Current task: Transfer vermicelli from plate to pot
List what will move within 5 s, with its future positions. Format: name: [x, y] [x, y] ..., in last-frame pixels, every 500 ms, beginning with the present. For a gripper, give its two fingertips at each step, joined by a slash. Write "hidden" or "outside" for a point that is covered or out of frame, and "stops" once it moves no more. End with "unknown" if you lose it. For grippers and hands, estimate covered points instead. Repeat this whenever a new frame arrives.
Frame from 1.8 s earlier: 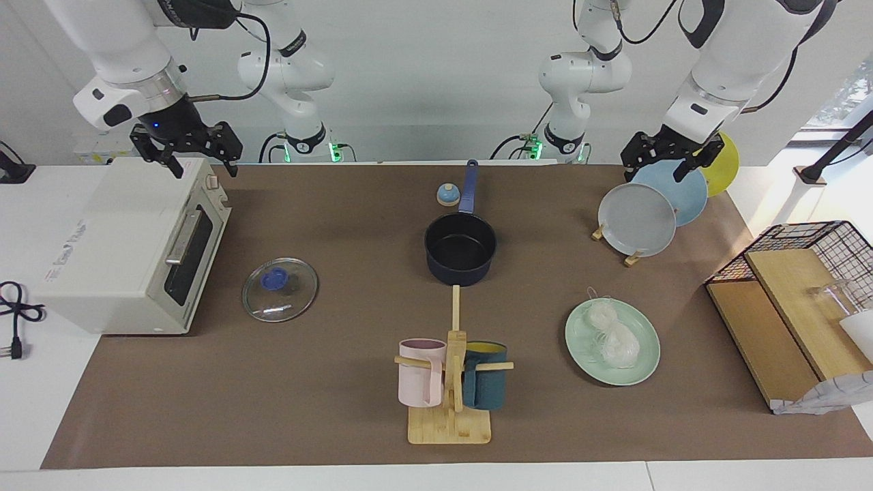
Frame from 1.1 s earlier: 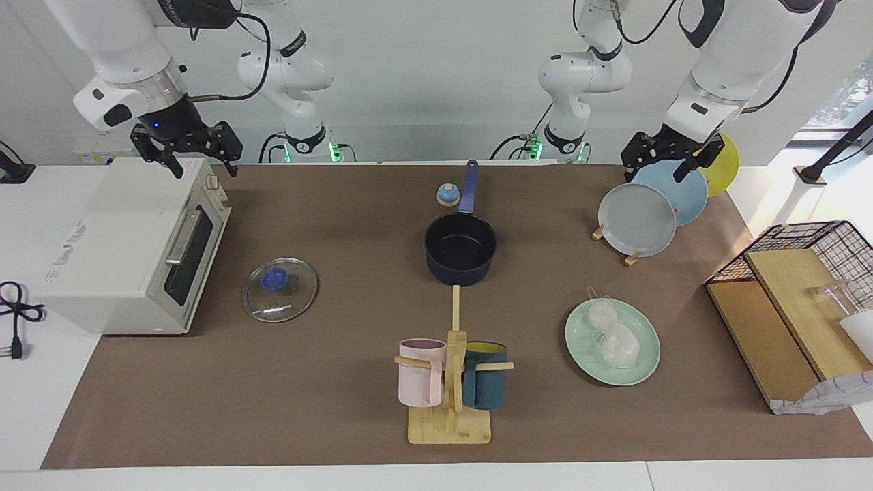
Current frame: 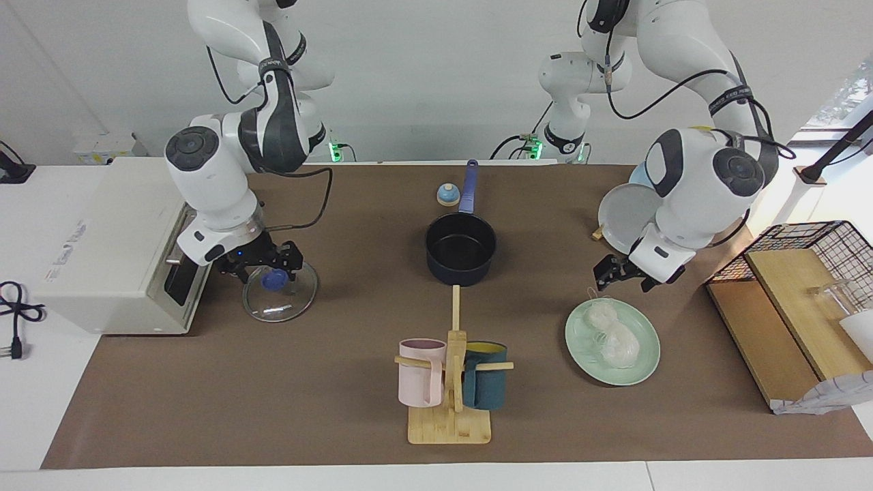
glass lid with blue knob: [280, 289] [280, 289] [280, 289] [280, 289] [280, 289] [281, 288] [280, 283] [279, 275] [280, 265] [293, 249] [311, 240]
white vermicelli bundle: [612, 334] [612, 334] [612, 334] [612, 334] [613, 334] [614, 336] [613, 336] [613, 325] [580, 247] [495, 224] [465, 227]
robot's left gripper: [603, 289]/[644, 289] [584, 323]/[624, 323] [590, 327]/[630, 326] [594, 339]/[634, 337] [605, 343]/[645, 340] [605, 345]/[645, 342] [605, 344]/[630, 342] [617, 341]/[629, 340] [583, 256]/[592, 254] [472, 209]/[481, 208] [462, 229]/[471, 227]
robot's right gripper: [248, 280]/[291, 278] [255, 287]/[295, 284] [259, 287]/[298, 282] [257, 287]/[295, 280] [262, 287]/[292, 281] [265, 286]/[291, 281] [261, 278]/[288, 272] [263, 271]/[291, 265] [262, 263]/[291, 256] [274, 242]/[305, 235] [300, 233]/[330, 228]

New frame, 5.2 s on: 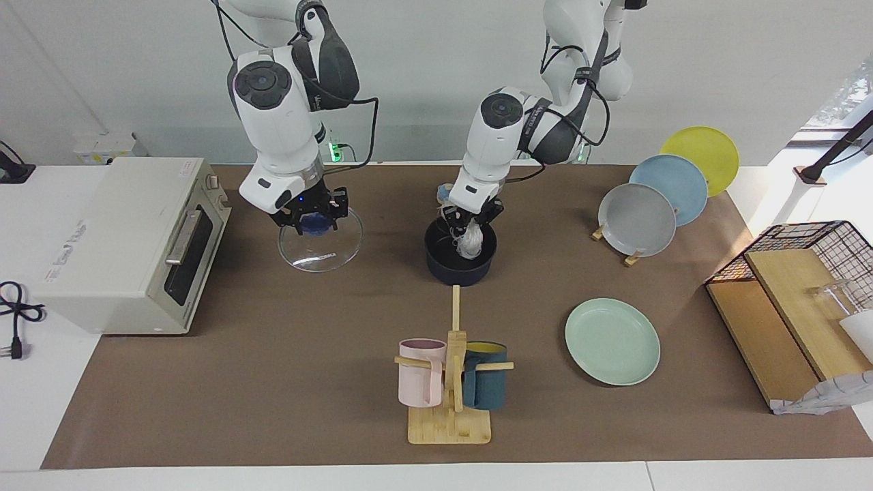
glass lid with blue knob: [319, 239] [327, 236] [351, 232] [396, 224] [444, 223] [462, 229] [465, 237] stops
robot's left gripper: [461, 236]/[470, 234] [456, 249]/[464, 248] [458, 246]/[493, 241] [562, 212]/[603, 210] [593, 194]/[636, 191] [609, 190]/[652, 185] [611, 187]/[655, 184] [608, 188]/[652, 185] [608, 187]/[652, 184] [612, 187]/[656, 184] [639, 188]/[683, 185]
robot's right gripper: [302, 232]/[333, 227] [310, 230]/[340, 226] [320, 227]/[350, 224] [379, 213]/[409, 213] [428, 211]/[457, 211] [453, 220]/[480, 221] [452, 229]/[479, 230] [454, 235]/[480, 236] stops

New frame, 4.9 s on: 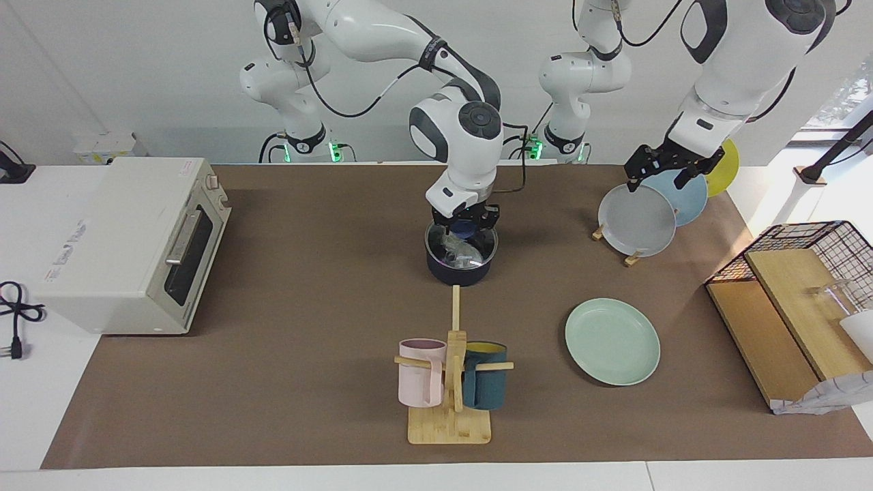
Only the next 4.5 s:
robot's right gripper: [449, 233]/[475, 235] [445, 233]/[480, 236] [380, 221]/[423, 225] [265, 183]/[314, 184] [198, 170]/[249, 171] [194, 173]/[245, 174] [186, 173]/[236, 175] stops

